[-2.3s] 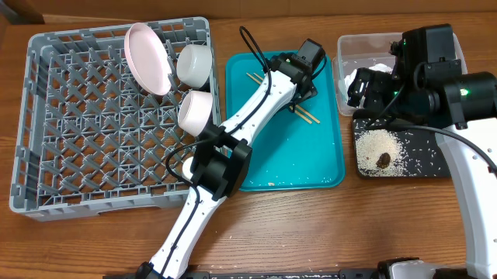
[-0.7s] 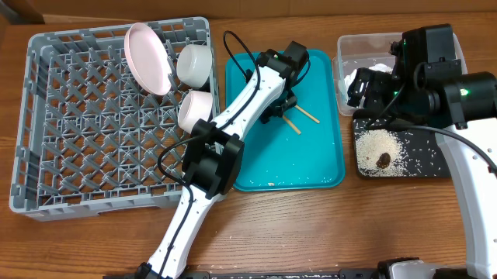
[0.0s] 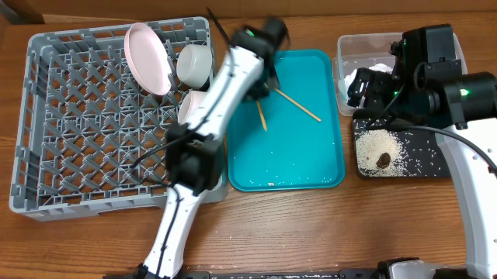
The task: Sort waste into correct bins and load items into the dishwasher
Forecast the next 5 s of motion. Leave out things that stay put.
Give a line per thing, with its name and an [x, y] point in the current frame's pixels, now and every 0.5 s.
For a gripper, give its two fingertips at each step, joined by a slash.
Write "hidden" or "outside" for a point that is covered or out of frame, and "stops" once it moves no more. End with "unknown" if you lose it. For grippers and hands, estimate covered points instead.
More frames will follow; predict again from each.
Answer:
wooden chopstick: [254, 88] [213, 77] [170, 111] [172, 139] stops
robot's left gripper: [257, 96]/[257, 96] [200, 67]/[200, 67] [163, 118]/[163, 118] [150, 131]/[185, 130] [188, 74]/[224, 73] [258, 100]/[288, 91] [268, 106]/[300, 94] [244, 82]/[278, 71] [247, 95]/[280, 87] [254, 97]/[287, 91] [251, 106]/[284, 103]

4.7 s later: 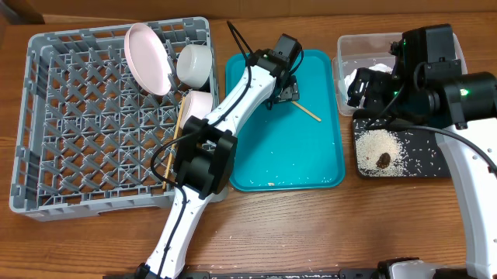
wooden chopstick: [287, 98] [277, 109] [274, 113] [272, 115] [266, 92] [204, 102] [168, 122] [169, 132] stops
robot's left gripper: [254, 101]/[287, 95] [253, 112]/[286, 110] [270, 123]/[278, 122] [273, 124]/[273, 124] [270, 91]/[270, 91] [207, 102]/[207, 102] [164, 125]/[164, 125] [152, 129]/[181, 126] [140, 86]/[178, 79] [108, 85]/[163, 74] [112, 84]/[166, 71]
robot's right gripper: [350, 92]/[392, 104] [350, 92]/[392, 104] [350, 92]/[392, 104] [350, 92]/[392, 104] [350, 92]/[392, 104] [350, 92]/[392, 104] [350, 92]/[392, 104] [350, 92]/[392, 104] [350, 92]/[392, 104] [350, 92]/[392, 104] [362, 91]/[408, 103]

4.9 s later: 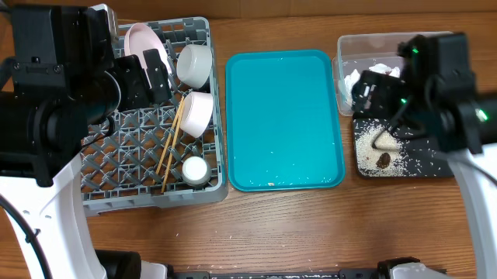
robot's left gripper: [112, 84]/[166, 71] [112, 84]/[166, 72] [112, 84]/[166, 72] [112, 84]/[166, 72] [112, 84]/[166, 72] [112, 84]/[166, 71] [105, 75]/[159, 65] [126, 152]/[168, 146] [135, 165]/[175, 160] [139, 166]/[180, 163] [140, 166]/[180, 163]
robot's right gripper: [355, 91]/[400, 103] [382, 103]/[427, 110] [370, 142]/[408, 144] [369, 153]/[406, 156] stops

